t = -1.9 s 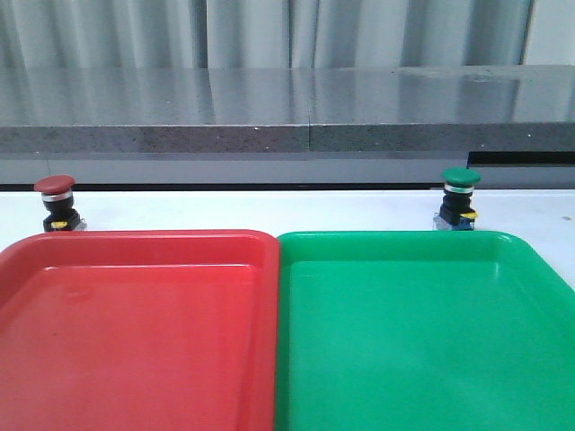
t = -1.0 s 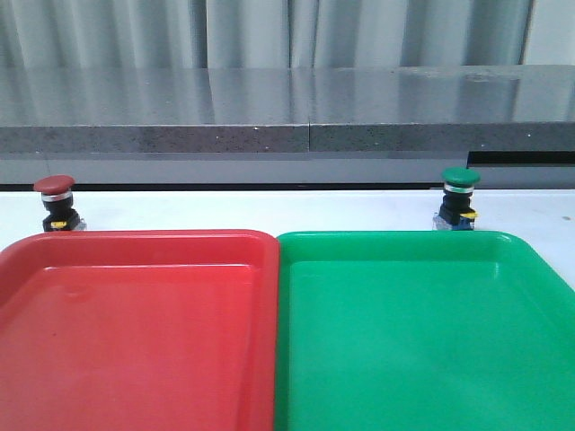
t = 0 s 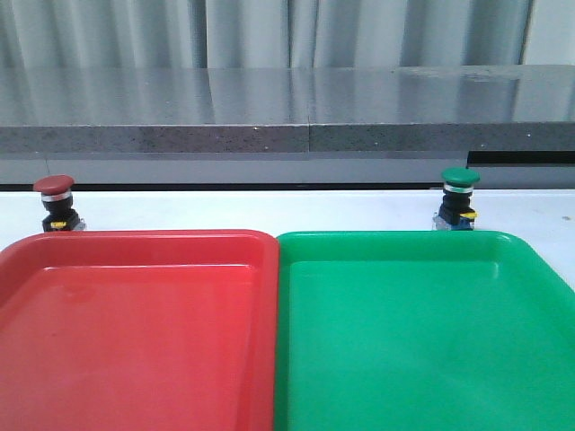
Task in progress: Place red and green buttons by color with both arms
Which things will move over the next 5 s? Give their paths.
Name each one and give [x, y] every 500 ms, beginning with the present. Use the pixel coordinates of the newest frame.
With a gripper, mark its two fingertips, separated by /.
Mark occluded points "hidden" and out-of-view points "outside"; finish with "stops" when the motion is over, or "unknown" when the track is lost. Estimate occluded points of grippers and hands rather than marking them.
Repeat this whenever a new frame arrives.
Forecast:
red push button: [59, 207] [59, 207] [59, 207] [59, 207] [59, 207] [59, 207] [57, 207] [53, 193] [52, 156] [72, 168] [115, 229]
robot's left gripper: outside outside outside/[37, 148] [42, 188]/[100, 180] [69, 210]/[123, 203] [66, 233]/[118, 227] [70, 250]/[119, 244] [83, 245]/[110, 241] [80, 186]/[108, 181] [103, 197]/[133, 193] [149, 277]/[182, 274]

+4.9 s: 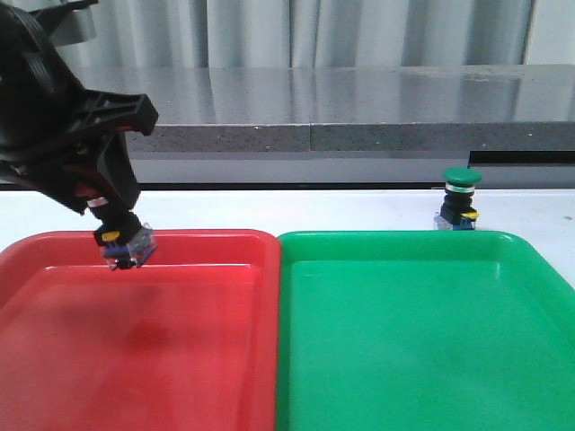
red push button: [114, 224] [117, 248] [110, 263] [108, 275] [110, 281] stops
robot's left gripper: [145, 261]/[177, 257] [153, 286]/[186, 284] [139, 292]/[170, 296] [137, 291]/[171, 298] [132, 287]/[180, 297] [132, 137]/[140, 136] outside outside stops

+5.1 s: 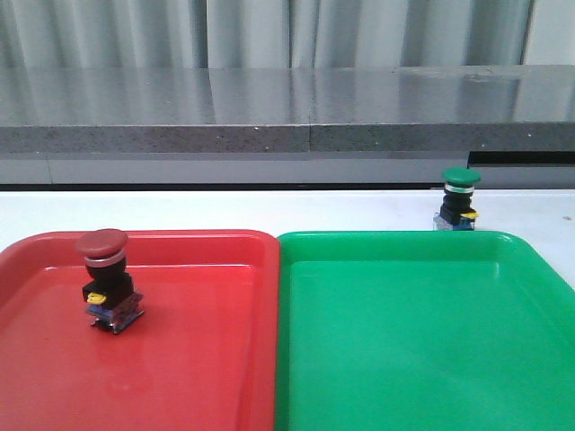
green push button: [458, 202] [458, 202] [458, 202] [458, 202] [458, 202] [458, 202] [458, 202] [458, 202] [458, 202] [460, 198] [469, 175]
robot's right gripper: outside outside outside outside outside outside [537, 63]/outside [462, 120]/[506, 122] [435, 165]/[475, 166] [433, 188]/[471, 189] [440, 166]/[472, 168]

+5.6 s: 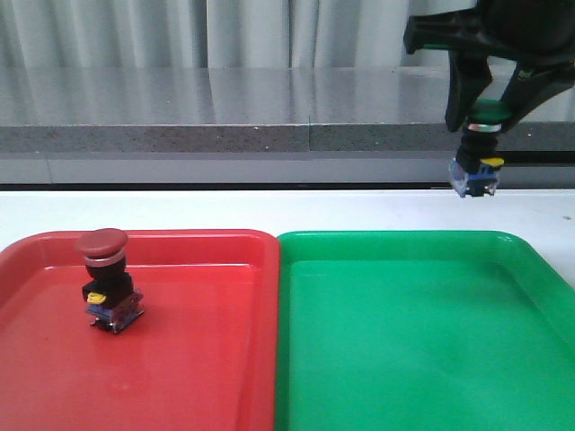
green push button: [480, 148] [438, 235] [422, 275] [422, 285] [422, 294] stops
robot's right gripper: [452, 130]/[493, 131] [396, 220]/[441, 220] [391, 271]/[436, 271] [372, 274]/[444, 275] [395, 171]/[467, 178] outside outside outside stops

